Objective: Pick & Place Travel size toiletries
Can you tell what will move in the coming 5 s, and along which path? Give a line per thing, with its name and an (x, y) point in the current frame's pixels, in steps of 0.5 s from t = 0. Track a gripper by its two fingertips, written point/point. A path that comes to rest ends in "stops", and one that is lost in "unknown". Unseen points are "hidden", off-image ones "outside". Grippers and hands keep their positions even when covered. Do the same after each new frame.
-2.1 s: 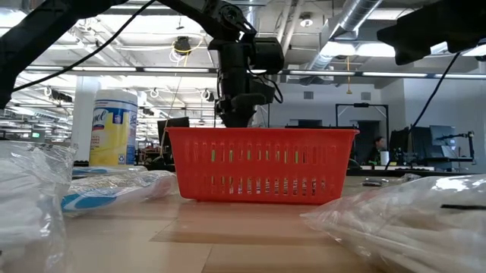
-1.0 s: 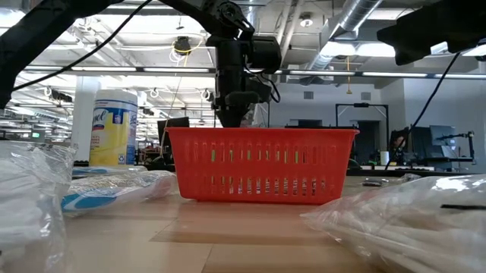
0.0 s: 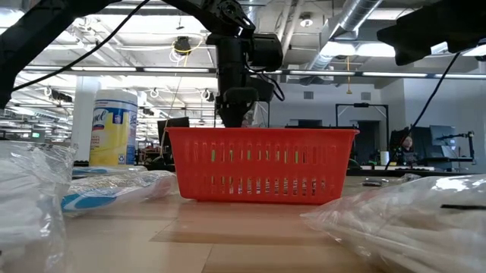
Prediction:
robot's left gripper: (235, 143)/(235, 143) (236, 143)/(236, 143) (234, 138)/(234, 138) (226, 135)/(226, 135) (229, 135)/(229, 135) (220, 123)/(221, 124) (187, 126)/(187, 126) (197, 151)/(197, 151) (197, 142)/(197, 142) (189, 94)/(189, 94) (149, 116)/(149, 116)

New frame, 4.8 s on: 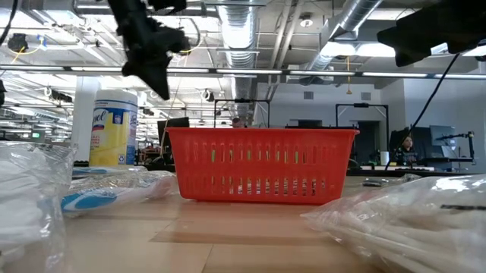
robot's left gripper: (166, 102)/(166, 102) (134, 130)/(134, 130) (149, 127)/(149, 127) (152, 89)/(152, 89) (139, 83)/(139, 83) (140, 83)/(140, 83) (143, 83)/(143, 83) (151, 82)/(151, 82) (156, 81)/(156, 81) (162, 76)/(162, 76) (142, 73)/(142, 73)
robot's right gripper: (402, 28)/(383, 38) (401, 27)/(383, 38) (400, 19)/(382, 31) (400, 19)/(382, 31) (403, 20)/(385, 32) (395, 24)/(380, 35) (363, 100)/(359, 106) (359, 122)/(358, 126) (360, 147)/(362, 148) (369, 158)/(371, 158) (373, 157)/(373, 157)

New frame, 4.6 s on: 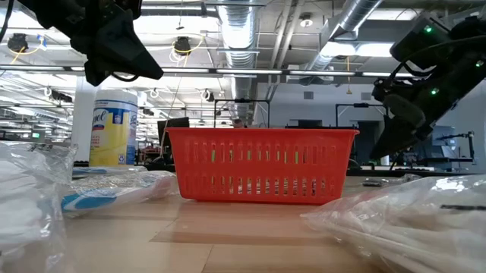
robot's left gripper: (162, 75)/(162, 75) (130, 69)/(130, 69) (10, 5)/(10, 5) outside (57, 178)/(57, 178) outside (35, 202)/(35, 202) (45, 162)/(45, 162) outside outside outside

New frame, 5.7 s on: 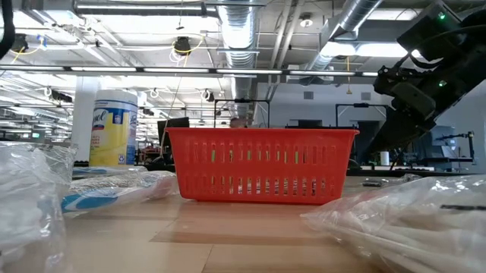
clear bag of cotton balls: (30, 207) (30, 207) (50, 209) stops
robot's left gripper: outside outside outside outside (85, 42)/(85, 42) outside outside outside outside outside outside
robot's right gripper: (368, 152)/(368, 152) (368, 152)/(368, 152) (368, 151)/(368, 151) (367, 151)/(367, 151) (368, 152)/(368, 152) (362, 130)/(362, 130) (362, 117)/(362, 117) stops

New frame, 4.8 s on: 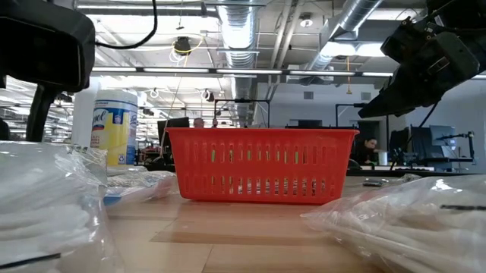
clear bag of cotton balls: (50, 209) (48, 206) (18, 129) hidden hidden hidden hidden hidden hidden hidden hidden
robot's right gripper: (361, 116)/(361, 116) (361, 116)/(361, 116) (361, 116)/(361, 116) (344, 72)/(344, 72) outside outside outside outside outside outside outside

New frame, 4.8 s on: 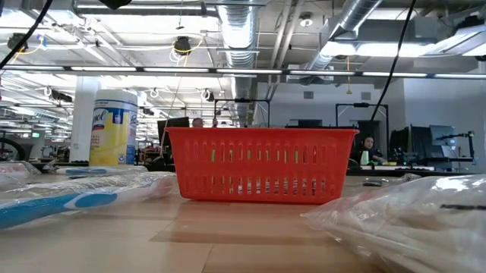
clear bag of cotton balls: hidden hidden hidden hidden hidden hidden (234, 21) (243, 20) (243, 11) (243, 15) (242, 15)
robot's left gripper: outside outside outside outside outside outside outside outside (224, 16)/(225, 0) (225, 12)/outside (237, 25)/(239, 9)
robot's right gripper: outside outside outside outside outside outside outside (262, 22)/(262, 23) (264, 15)/(263, 16) (266, 20)/(265, 21) (265, 19)/(265, 21)

